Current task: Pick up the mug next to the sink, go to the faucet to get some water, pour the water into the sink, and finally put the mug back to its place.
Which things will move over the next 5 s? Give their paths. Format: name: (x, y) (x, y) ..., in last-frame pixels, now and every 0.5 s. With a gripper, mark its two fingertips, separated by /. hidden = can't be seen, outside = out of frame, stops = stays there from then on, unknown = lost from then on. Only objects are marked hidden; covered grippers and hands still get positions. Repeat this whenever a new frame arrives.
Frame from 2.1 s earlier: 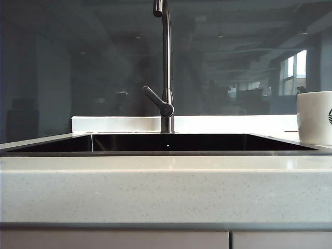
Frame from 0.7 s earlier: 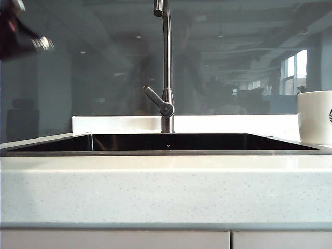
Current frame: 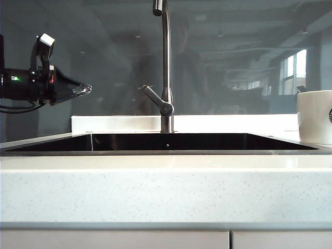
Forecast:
white Starbucks mug: (323, 118) (323, 118) (320, 117) (320, 117) (292, 86) (203, 50) (169, 32) (163, 30) stops
robot's left gripper: (90, 87)/(91, 85) (90, 82)/(92, 80) (93, 81)/(94, 79) (96, 74)/(98, 73) (95, 74)/(98, 73) (88, 89)/(95, 88) (113, 105)/(119, 104) (129, 96)/(136, 96) (144, 92)/(151, 92) (149, 90)/(156, 90) (150, 85)/(155, 84)
robot's right gripper: outside outside outside outside (319, 86)/(322, 86) (214, 55)/(216, 55) (185, 43)/(186, 43) (182, 40)/(184, 40) stops

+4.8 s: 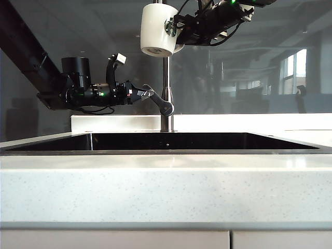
white Starbucks mug: (161, 30) (161, 31) (162, 31) (163, 33) (164, 35) stops
robot's left gripper: (150, 89)/(156, 89) (151, 80)/(156, 79) (154, 79)/(158, 78) (152, 77)/(157, 77) (146, 79)/(153, 78) (148, 85)/(154, 85) (151, 85)/(156, 85) (152, 86)/(156, 85) (152, 86)/(156, 85) (150, 83)/(156, 82) (146, 85)/(154, 85)

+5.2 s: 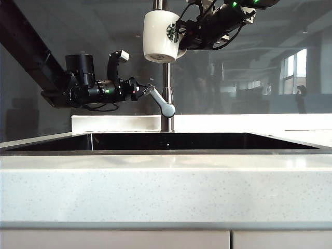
white Starbucks mug: (163, 36) (163, 37) (172, 63) (189, 75) (201, 77) (207, 72) (209, 63) (217, 60) (218, 47) (212, 44) (207, 44)
robot's left gripper: (146, 86)/(154, 85) (141, 83)/(151, 83) (137, 86)/(145, 86) (129, 81)/(135, 79) (120, 83)/(126, 79) (119, 83)/(123, 79) (119, 83)/(123, 78) (118, 82)/(122, 77) (118, 82)/(122, 77) (118, 82)/(122, 77) (118, 79)/(121, 74)
robot's right gripper: (182, 45)/(184, 46) (182, 45)/(184, 46) (192, 64)/(193, 63) (219, 77)/(220, 76) (211, 74)/(211, 73) (207, 54)/(207, 52) (204, 45)/(203, 43) (207, 42)/(206, 40) (203, 27)/(202, 25) (194, 22)/(192, 20) (192, 24)/(192, 22)

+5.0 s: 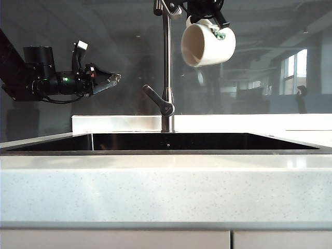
white Starbucks mug: (209, 44) (192, 46) (233, 63) (256, 84) (270, 84) (285, 87) (279, 100) (278, 105) (271, 110) (272, 112) (273, 115)
robot's left gripper: (117, 80)/(121, 74) (121, 78)/(121, 73) (110, 56)/(108, 49) (109, 54)/(108, 50) (113, 83)/(117, 80) (110, 84)/(116, 82) stops
robot's right gripper: (193, 23)/(192, 21) (204, 31)/(204, 29) (254, 62)/(255, 62) (278, 90)/(279, 90) (286, 86)/(288, 86) (302, 86)/(303, 86) (296, 100)/(297, 100) (297, 102)/(298, 102) (291, 106)/(292, 106) (293, 107)/(295, 106) (296, 110)/(298, 110)

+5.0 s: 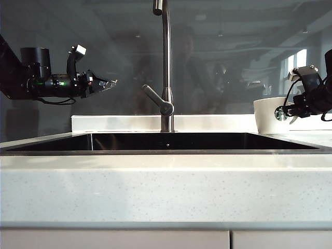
robot's left gripper: (110, 84)/(116, 81) (111, 84)/(117, 81) (111, 84)/(117, 81) (111, 85)/(117, 82) (111, 85)/(117, 82) (100, 67)/(101, 67) (66, 38)/(68, 38) (26, 5)/(27, 5) (15, 6)/(16, 5) (15, 7)/(16, 6) outside
robot's right gripper: (296, 110)/(297, 110) (294, 113)/(298, 112) (295, 117)/(305, 116) (299, 113)/(309, 112) (315, 100)/(318, 100) (323, 55)/(323, 55) (312, 22)/(312, 22) (302, 10)/(302, 11) (306, 9)/(306, 9) (299, 31)/(299, 31) (302, 37)/(302, 37)

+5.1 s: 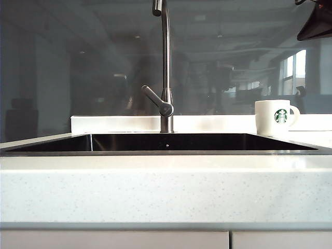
robot's right gripper: (302, 37)/(302, 37) (302, 36)/(302, 36) (302, 36)/(302, 36) (302, 36)/(302, 36) (302, 36)/(302, 36) (306, 23)/(306, 23) outside outside outside stops

